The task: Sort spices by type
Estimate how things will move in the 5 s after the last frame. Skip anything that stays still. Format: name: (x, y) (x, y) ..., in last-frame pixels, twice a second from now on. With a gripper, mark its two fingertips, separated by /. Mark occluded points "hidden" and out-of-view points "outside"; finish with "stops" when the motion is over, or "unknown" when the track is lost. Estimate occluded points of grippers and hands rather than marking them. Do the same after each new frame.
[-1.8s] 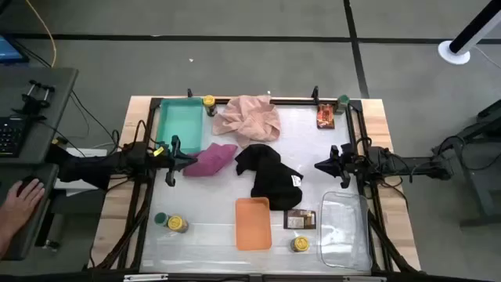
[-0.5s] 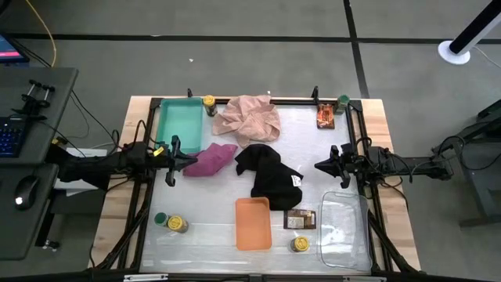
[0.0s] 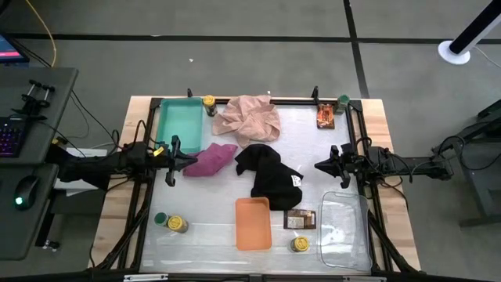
orange and brown spice packet: (326, 116) (326, 116) (326, 116) (326, 116) (326, 116) (326, 116) (326, 116) (325, 117) (322, 119) (314, 120) (277, 115)
robot's right gripper: (315, 166)/(315, 166) (314, 166)/(314, 166) (314, 166)/(314, 166) (316, 153)/(316, 153) (317, 134)/(317, 134) (307, 125)/(314, 125) (311, 122)/(320, 121) (317, 126)/(326, 126) (318, 128)/(319, 128) (311, 125)/(311, 125) (276, 118)/(276, 118)

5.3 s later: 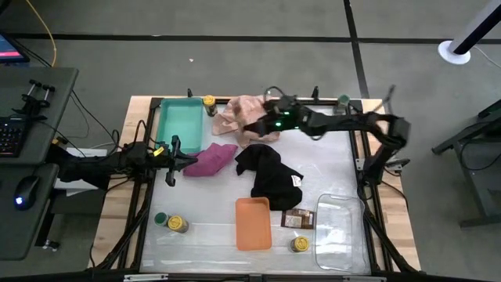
orange and brown spice packet: (241, 123) (201, 121) (195, 126) (188, 136) (184, 141) stops
brown spice packet with white label: (298, 219) (298, 219) (298, 219) (298, 219) (298, 219) (298, 219) (298, 219) (298, 219) (299, 218) (300, 218) (261, 161)
robot's right gripper: (242, 127)/(242, 127) (206, 130)/(206, 130) (191, 131)/(191, 131) (190, 126)/(194, 124) (227, 114)/(230, 110) (289, 161)/(291, 155) (301, 212)/(301, 203) (298, 218)/(298, 210) (297, 217)/(298, 208) (300, 213)/(300, 213) (266, 155)/(266, 155)

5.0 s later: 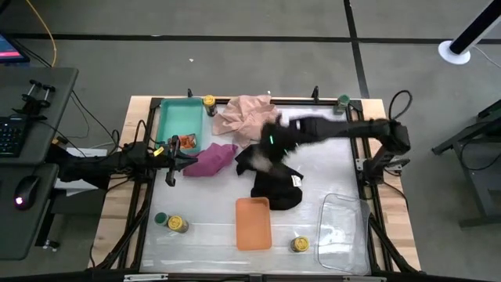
brown spice packet with white label: (261, 161) (204, 122) (187, 124) (174, 132) stops
robot's right gripper: (266, 155)/(266, 155) (207, 121)/(207, 121) (192, 123)/(193, 122) (190, 117)/(197, 115) (246, 144)/(249, 135) (299, 138)/(308, 132) (332, 105)/(343, 106) (334, 97)/(345, 100) (329, 98)/(339, 99) (341, 96)/(344, 96) (346, 97)/(346, 97)

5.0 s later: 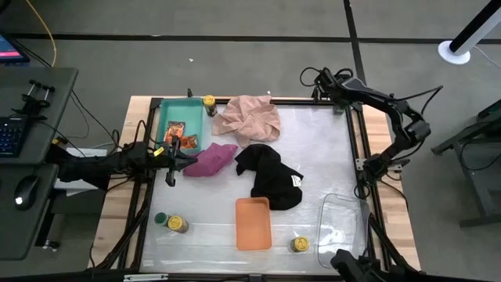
green-capped spice jar: (341, 105) (340, 105) (335, 106) (323, 115) (311, 130) (307, 151) (306, 151) hidden hidden hidden hidden
robot's right gripper: (346, 97)/(346, 97) (347, 99)/(347, 99) (338, 102)/(338, 102) (328, 109)/(328, 109) (306, 130)/(306, 130) (309, 140)/(309, 140) (303, 149)/(309, 141) (302, 156)/(311, 142) (307, 155)/(313, 145) (321, 170)/(324, 164) (347, 212)/(349, 203)

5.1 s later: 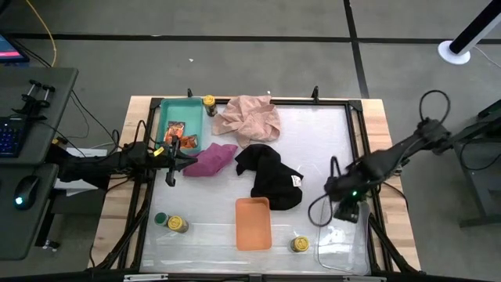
robot's left gripper: (198, 160)/(198, 160) (198, 160)/(198, 160) (198, 160)/(198, 160) (198, 160)/(198, 160) (198, 160)/(198, 160) (198, 160)/(198, 160) (198, 160)/(198, 160) (187, 148)/(187, 148) (177, 178)/(174, 184) (165, 214)/(165, 214) (158, 222)/(158, 223)
robot's right gripper: (346, 212)/(348, 203) (331, 215)/(333, 205) (326, 213)/(325, 202) (326, 215)/(325, 199) (330, 218)/(330, 200) (324, 196)/(325, 177) (268, 164)/(274, 150) (255, 150)/(264, 143) (255, 147)/(265, 140) (267, 157)/(275, 145) (267, 158)/(273, 144)

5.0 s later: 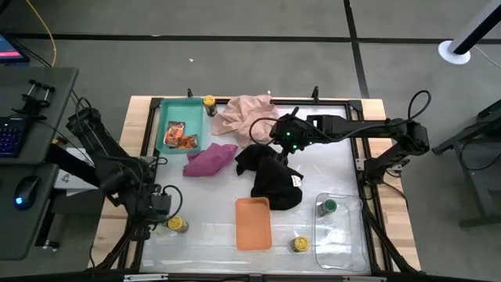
green-capped spice jar: hidden hidden hidden hidden hidden hidden (167, 184) (230, 189) (267, 195) (272, 194) (272, 198)
robot's left gripper: (158, 222)/(158, 223) (162, 205)/(158, 222) (165, 210)/(160, 228) (167, 212)/(162, 229) (169, 213)/(163, 228) (164, 213)/(161, 222) (165, 177)/(166, 186) (230, 181)/(229, 191) (269, 190)/(267, 200) stops
robot's right gripper: (267, 158)/(273, 144) (264, 150)/(273, 137) (264, 150)/(274, 138) (264, 149)/(274, 137) (265, 149)/(274, 137) (265, 148)/(275, 136) (268, 149)/(278, 137) (277, 171)/(285, 158) (310, 195)/(322, 183) (331, 227)/(332, 224) (321, 218)/(321, 217)

